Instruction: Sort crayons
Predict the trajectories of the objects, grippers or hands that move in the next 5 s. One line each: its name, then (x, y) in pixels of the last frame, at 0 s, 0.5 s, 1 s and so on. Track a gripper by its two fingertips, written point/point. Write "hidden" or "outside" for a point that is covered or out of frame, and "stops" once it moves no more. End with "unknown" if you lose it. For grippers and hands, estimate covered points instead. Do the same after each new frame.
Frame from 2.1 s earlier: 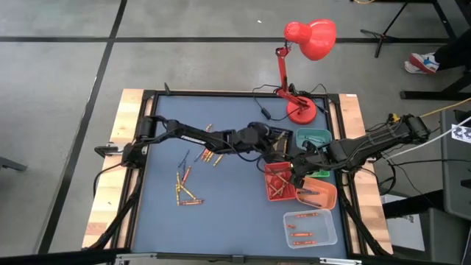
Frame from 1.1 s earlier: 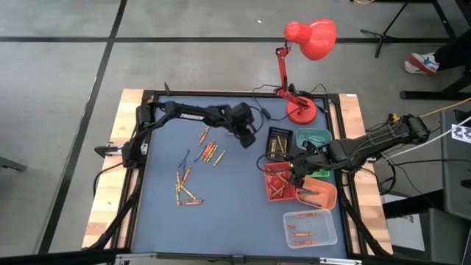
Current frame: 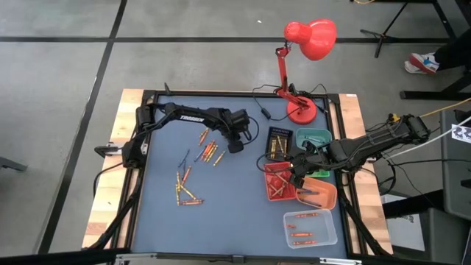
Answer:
brown crayon: (227, 137) hidden hidden hidden (275, 181) (282, 176) stops
robot's left gripper: (237, 138)/(237, 140) (245, 149)/(245, 149) (250, 177)/(250, 178) (269, 192)/(268, 193) (283, 181)/(283, 181) (284, 171)/(284, 175) (281, 168)/(281, 172) (254, 166)/(254, 170) (249, 181)/(248, 185) (244, 190)/(244, 194) (222, 169)/(223, 172)
robot's right gripper: (287, 169)/(290, 163) (287, 169)/(290, 163) (288, 169)/(290, 163) (287, 169)/(290, 163) (287, 168)/(290, 162) (287, 168)/(290, 162) (287, 168)/(290, 162) (286, 168)/(288, 162) (281, 168)/(284, 162) (271, 156)/(275, 150) (271, 151)/(275, 145)

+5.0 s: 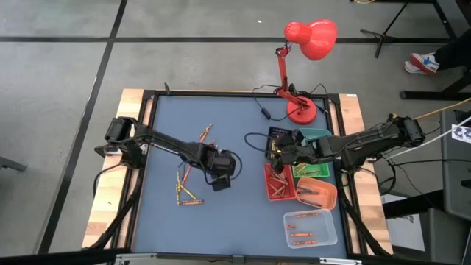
robot's left gripper: (221, 168)/(222, 171) (218, 158)/(220, 161) (220, 160)/(220, 161) (241, 160)/(241, 160) (258, 154)/(258, 154) (259, 154)/(259, 155) (259, 155)/(259, 155) (259, 155)/(259, 155) (258, 154)/(259, 156) (254, 156)/(256, 160) (246, 154)/(247, 158)
robot's right gripper: (271, 151)/(275, 145) (271, 151)/(275, 145) (269, 151)/(273, 145) (265, 150)/(270, 145) (262, 149)/(266, 144) (260, 153)/(263, 148) (256, 152)/(260, 147) (258, 150)/(258, 150) (261, 151)/(261, 151) (288, 155)/(289, 155) (305, 156)/(306, 155)

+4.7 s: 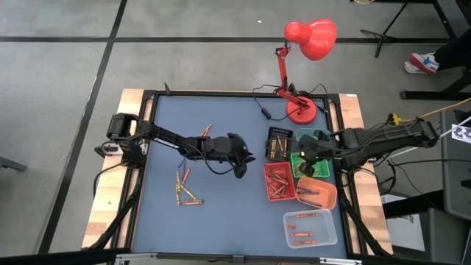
gray-blue crayon: (184, 158) (184, 158) (184, 158) (184, 158) (184, 158) (184, 158) hidden (242, 145) (243, 156) (242, 158) (243, 161)
robot's left gripper: (254, 156)/(255, 159) (234, 150)/(235, 154) (194, 151)/(196, 155) (185, 153)/(188, 157) (185, 154)/(188, 157) (187, 155)/(187, 155) (209, 148)/(209, 148) (246, 140)/(246, 140) (246, 154)/(246, 154) stops
robot's right gripper: (299, 156)/(300, 155) (306, 157)/(306, 156) (306, 161)/(308, 156) (305, 162)/(307, 156) (299, 162)/(301, 156) (289, 161)/(291, 156) (279, 161)/(280, 156) (258, 163)/(259, 157) (243, 162)/(243, 155) (240, 161)/(241, 156) (241, 160)/(241, 158)

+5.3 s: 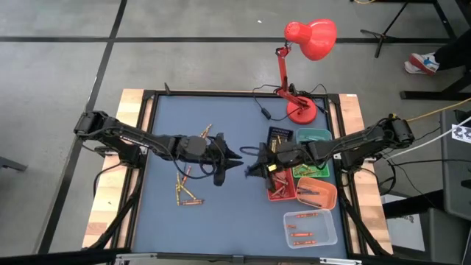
gray-blue crayon: (247, 171) (276, 194) hidden (308, 189) hidden hidden hidden hidden hidden hidden hidden
orange crayon: (186, 174) (186, 174) (186, 174) (186, 174) (186, 174) (186, 174) (186, 174) (186, 174) hidden hidden (226, 174)
gray-blue crayon: (184, 169) (184, 169) (184, 169) (184, 169) (184, 169) (184, 169) hidden hidden hidden (174, 169) (174, 169)
robot's left gripper: (243, 159)/(244, 163) (238, 172)/(238, 176) (237, 173)/(237, 177) (236, 169)/(236, 173) (214, 162)/(216, 165) (194, 161)/(196, 164) (190, 165)/(192, 168) (190, 169)/(193, 171) (193, 170)/(194, 171) (208, 173)/(208, 173) (234, 169)/(234, 169)
robot's right gripper: (246, 173)/(246, 172) (275, 199)/(274, 198) (306, 200)/(306, 199) (315, 196)/(315, 193) (313, 197)/(315, 190) (307, 201)/(308, 195) (300, 199)/(301, 193) (299, 200)/(300, 194) (299, 200)/(300, 194) (296, 196)/(297, 190) (275, 183)/(276, 176)

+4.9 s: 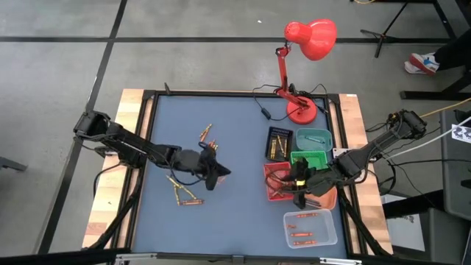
orange crayon: (225, 175) (228, 171) (231, 167) (235, 165) (242, 168) (250, 171) (262, 179) (292, 207) (300, 219) stops
robot's left gripper: (230, 172)/(230, 172) (235, 160)/(235, 160) (235, 160)/(235, 160) (235, 160)/(235, 161) (236, 160)/(236, 161) (236, 162)/(236, 166) (233, 170)/(233, 174) (232, 170)/(232, 175) (223, 167)/(224, 172) (192, 161)/(194, 164) (173, 159)/(176, 162)
robot's right gripper: (279, 188)/(281, 181) (254, 173)/(256, 165) (233, 172)/(234, 164) (232, 169)/(233, 161) (232, 165)/(232, 163) (234, 166)/(234, 165) (265, 184)/(265, 183) (299, 214)/(299, 213) (311, 222)/(310, 220) stops

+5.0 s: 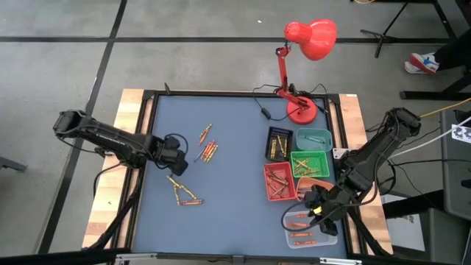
gray-blue crayon: (174, 169) (174, 169) (173, 169) (171, 168) hidden (213, 155) (220, 160) (240, 167) (244, 169) (249, 172) (273, 182)
robot's left gripper: (173, 159)/(176, 162) (175, 163)/(179, 165) (175, 163)/(177, 164) (178, 164)/(179, 164) (202, 164)/(202, 164) (215, 150)/(215, 150) (222, 156)/(222, 157) (242, 163)/(242, 164) (245, 165)/(246, 165) (245, 166)/(246, 169) (244, 172)/(245, 176)
robot's right gripper: (310, 224)/(309, 216) (305, 219)/(305, 212) (305, 219)/(305, 212) (303, 217)/(302, 209) (290, 201)/(291, 193) (265, 186)/(267, 178) (240, 175)/(240, 168) (236, 176)/(235, 169) (236, 174)/(235, 172) (243, 177)/(243, 176) (282, 192)/(282, 191)

